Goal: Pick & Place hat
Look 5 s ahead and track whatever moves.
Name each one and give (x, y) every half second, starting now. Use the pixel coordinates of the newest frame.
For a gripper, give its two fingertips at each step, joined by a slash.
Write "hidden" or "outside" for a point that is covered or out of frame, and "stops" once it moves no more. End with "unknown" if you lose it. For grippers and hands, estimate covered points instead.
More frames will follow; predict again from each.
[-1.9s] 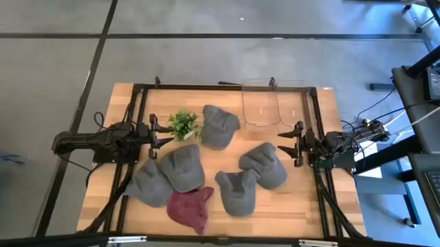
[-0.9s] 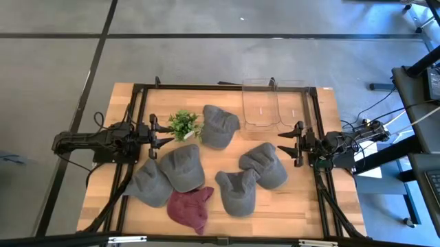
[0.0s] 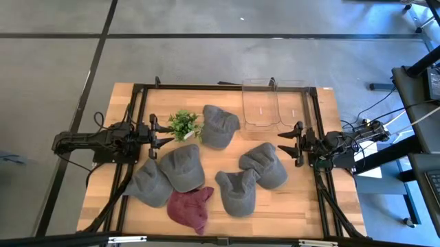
robot's right gripper: (278, 146)/(278, 135) (278, 136)/(280, 128) (290, 125)/(292, 114) (257, 151)/(257, 140) (252, 150)/(251, 141) (251, 147)/(250, 138) (256, 155)/(249, 148) (257, 161)/(250, 154) (255, 162)/(249, 154) (252, 160)/(251, 156) (249, 151)/(249, 151)

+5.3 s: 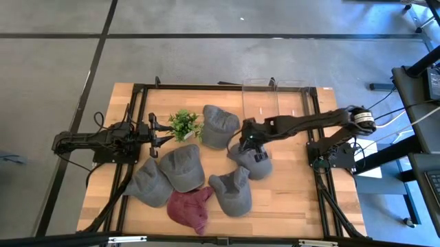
gray cap: (251, 160) (241, 114) (289, 91) (293, 97) (296, 100) (296, 98) (296, 97) stops
robot's right gripper: (245, 144)/(245, 143) (259, 104)/(259, 104) (299, 85)/(299, 84) (298, 94)/(298, 94) (291, 86)/(291, 85) (293, 82)/(293, 80) (290, 84)/(291, 79) (288, 77)/(293, 69) (243, 117)/(247, 105) (231, 163)/(229, 152) (230, 173)/(228, 164)

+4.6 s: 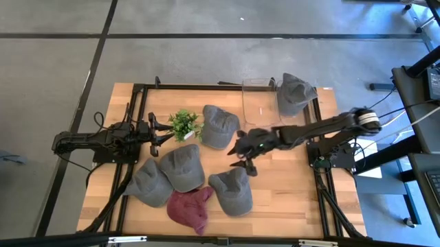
gray cap: (232, 191) (232, 191) (232, 193) (233, 189) (239, 156) (261, 121) (290, 101) (294, 97) (296, 95) (296, 96) (295, 99)
robot's right gripper: (230, 166)/(228, 155) (231, 175)/(229, 166) (231, 180)/(228, 173) (233, 173)/(232, 171) (243, 151)/(243, 149) (271, 118)/(271, 116) (307, 89)/(309, 87) (307, 95)/(308, 93) (315, 85)/(315, 84) (312, 87)/(312, 87) (307, 94)/(307, 93)

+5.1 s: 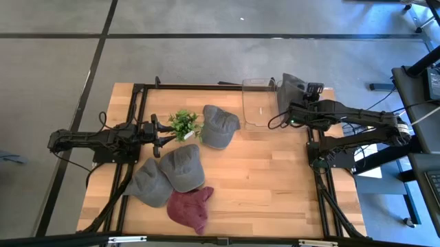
robot's left gripper: (176, 130)/(177, 136) (176, 130)/(177, 136) (176, 130)/(177, 136) (176, 130)/(177, 136) (176, 130)/(177, 136) (176, 130)/(177, 136) (175, 128)/(175, 135) (187, 123)/(187, 130) (211, 130)/(212, 137) (219, 124)/(220, 130) (221, 122)/(222, 129)
robot's right gripper: (306, 94)/(306, 93) (307, 91)/(307, 90) (305, 88)/(305, 87) (304, 93)/(304, 92) (304, 93)/(306, 88) (306, 82)/(311, 74) (276, 96)/(280, 87) (261, 102)/(265, 93) (259, 105)/(263, 96) stops

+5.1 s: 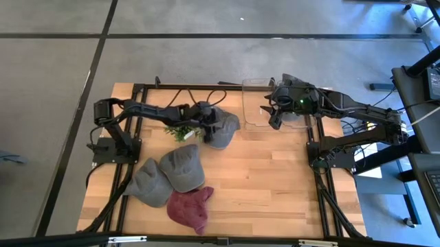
gray cap: (219, 127) (219, 127) (221, 128) (225, 131) (229, 135) (232, 138) (233, 137) (234, 137) (236, 139) (285, 97) (294, 98)
robot's left gripper: (220, 121)/(221, 129) (218, 121)/(220, 129) (217, 126)/(219, 133) (219, 130)/(219, 131) (226, 134)/(226, 134) (229, 149)/(229, 149) (230, 148)/(230, 148) (231, 150)/(231, 150) (232, 150)/(231, 153) (230, 134)/(231, 138) (234, 130)/(234, 135)
robot's right gripper: (260, 107)/(264, 98) (261, 106)/(265, 98) (261, 107)/(265, 98) (261, 107)/(265, 99) (258, 112)/(262, 104) (251, 127)/(253, 121) (245, 134)/(246, 129) (245, 132)/(246, 131) (247, 129)/(248, 128) (283, 95)/(284, 93) (300, 88)/(301, 87)

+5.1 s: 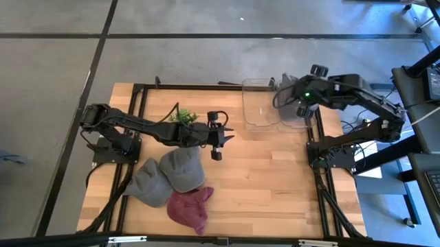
maroon cap: (190, 209) (190, 209) (190, 209) (190, 209) (190, 209) (190, 209) (190, 209) (190, 209) (190, 209) (190, 209) (203, 199)
robot's left gripper: (234, 131)/(234, 135) (233, 131)/(234, 136) (233, 131)/(234, 136) (232, 131)/(233, 136) (228, 136)/(228, 141) (216, 171)/(215, 176) (206, 192)/(204, 197) (206, 197)/(202, 206) (205, 196)/(202, 205) (203, 200)/(203, 202) (207, 191)/(207, 191)
robot's right gripper: (299, 90)/(300, 88) (302, 96)/(302, 94) (306, 100)/(307, 99) (305, 103)/(308, 98) (303, 91)/(310, 84) (271, 105)/(276, 98) (266, 110)/(271, 102) (263, 112)/(268, 104) (263, 112)/(268, 105) (263, 112)/(268, 105) (261, 119)/(265, 111)

